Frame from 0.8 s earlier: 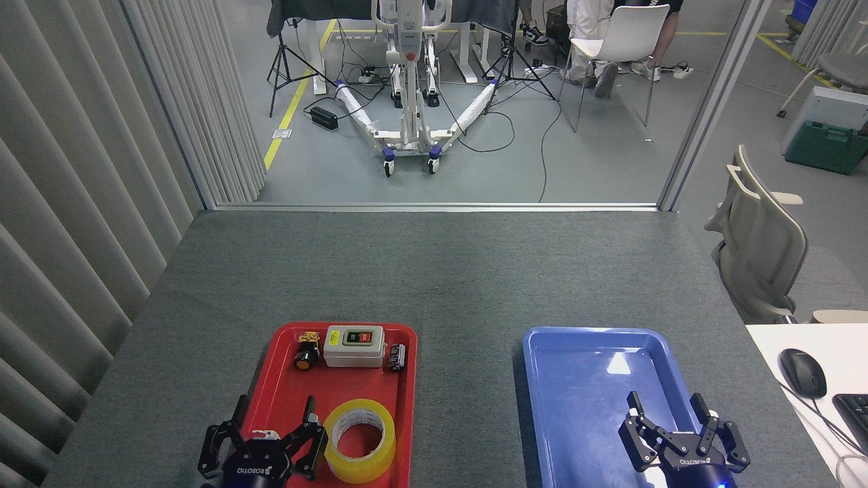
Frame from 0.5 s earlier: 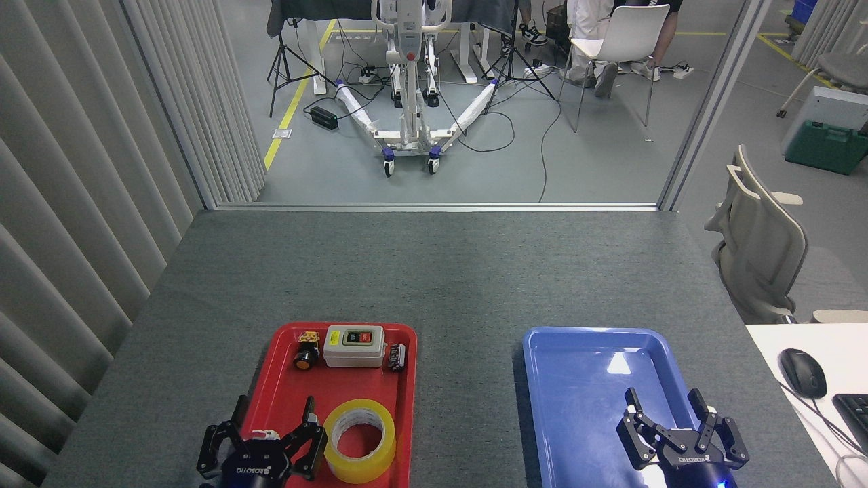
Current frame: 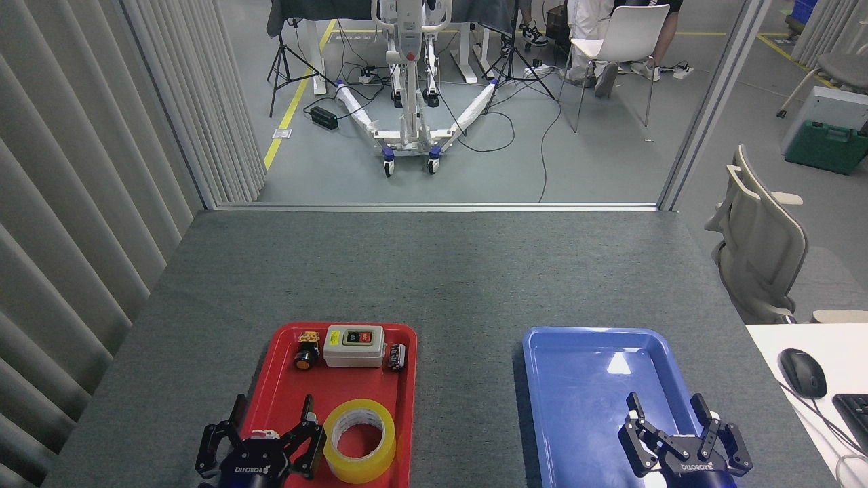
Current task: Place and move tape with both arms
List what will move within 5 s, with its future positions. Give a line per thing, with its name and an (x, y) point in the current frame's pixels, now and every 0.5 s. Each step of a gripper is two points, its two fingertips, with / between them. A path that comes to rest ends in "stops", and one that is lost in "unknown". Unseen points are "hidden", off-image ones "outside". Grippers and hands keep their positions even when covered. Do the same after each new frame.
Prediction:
yellow tape roll: (359, 441) (359, 441) (359, 441) (359, 441) (359, 441) (363, 441) (381, 436) (446, 401) (527, 403) (557, 420) (560, 423)
robot's left gripper: (243, 394)/(305, 393) (252, 386)/(312, 383) (300, 375)/(351, 371) (302, 424)/(355, 426) (298, 425)/(351, 427) (320, 437)/(339, 438) (353, 429)/(353, 429) (438, 375)/(438, 375) (548, 405)/(548, 405) (550, 406)/(550, 406) (555, 416)/(555, 416)
robot's right gripper: (691, 395)/(632, 395) (698, 398)/(638, 397) (708, 398)/(646, 397) (708, 398)/(646, 397) (712, 396)/(649, 396) (708, 397)/(647, 397) (691, 393)/(631, 395) (676, 396)/(616, 398) (609, 395)/(560, 427) (610, 425)/(570, 474) (578, 428)/(555, 459)

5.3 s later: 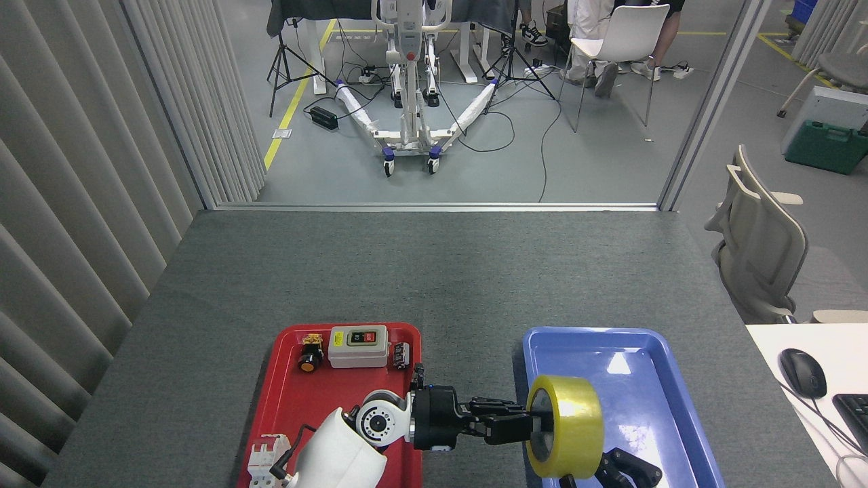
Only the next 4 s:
yellow tape roll: (564, 426) (609, 432) (650, 402) (654, 395) (630, 414) (629, 433) (629, 446) stops
robot's left gripper: (554, 421)/(557, 423) (523, 395)/(539, 410) (389, 320)/(399, 316) (257, 344)/(299, 339) (234, 362)/(290, 362) (234, 374)/(289, 371) (230, 379)/(285, 372) (245, 352)/(299, 353) (221, 348)/(276, 351)
robot's right gripper: (560, 445)/(560, 445) (584, 446)/(584, 446) (626, 406)/(626, 406) (631, 397)/(631, 397) (612, 416)/(598, 414) (637, 427)/(584, 416) (655, 366)/(599, 357) (671, 361)/(610, 357) (659, 369)/(599, 367)

